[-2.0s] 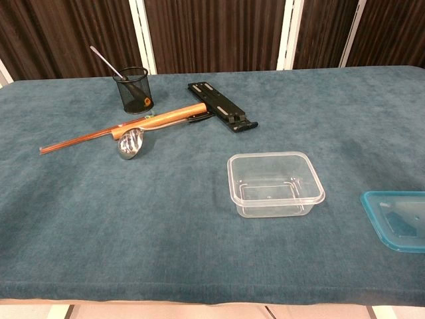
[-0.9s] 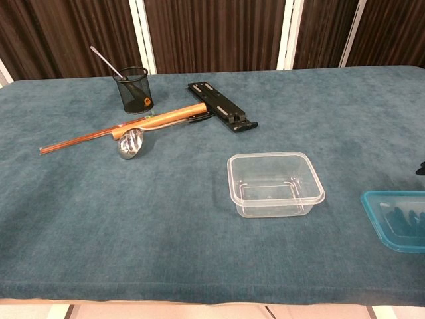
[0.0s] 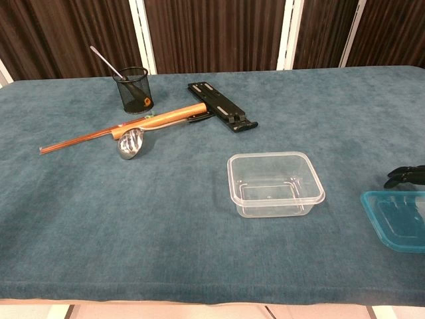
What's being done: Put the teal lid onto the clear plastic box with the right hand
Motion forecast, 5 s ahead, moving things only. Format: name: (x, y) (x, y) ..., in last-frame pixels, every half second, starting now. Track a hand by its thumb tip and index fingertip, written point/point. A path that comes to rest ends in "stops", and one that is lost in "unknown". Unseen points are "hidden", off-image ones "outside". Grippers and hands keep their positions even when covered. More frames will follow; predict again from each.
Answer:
teal plastic lid: (414, 221) (414, 221) (413, 220) (411, 215) (406, 196) (373, 138) (317, 140) (289, 156) (275, 170) (272, 173) (271, 176)
right robot hand: (424, 245)/(386, 181) (424, 250)/(381, 186) (424, 251)/(380, 188) (424, 247)/(381, 184) (424, 232)/(379, 164) (394, 174)/(345, 105) (333, 173)/(293, 109) (303, 188)/(268, 127) (288, 201)/(255, 141) (283, 204)/(251, 144) (283, 206)/(250, 148)

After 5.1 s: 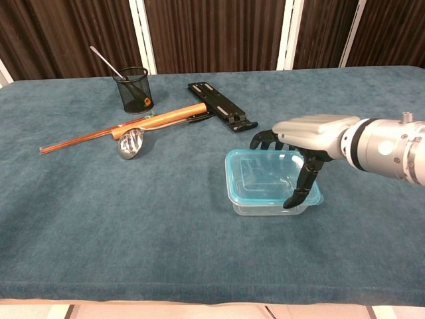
teal plastic lid: (272, 177) (271, 177) (272, 176) (276, 173) stops
right robot hand: (284, 207)/(250, 149) (284, 208)/(249, 150) (284, 207)/(250, 150) (290, 203)/(255, 146) (299, 209)/(257, 145) (304, 199)/(262, 137) (301, 189)/(260, 132) (274, 182)/(250, 146) (270, 183)/(244, 146) (271, 187)/(246, 151) (270, 187)/(250, 156)

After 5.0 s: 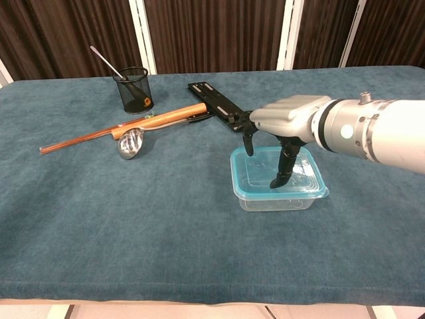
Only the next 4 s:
right robot hand: (270, 187)/(250, 156) (269, 188)/(250, 156) (269, 190)/(250, 158) (268, 191)/(250, 159) (269, 192)/(251, 159) (268, 193)/(252, 161) (279, 181)/(257, 147) (346, 153)/(307, 90) outside

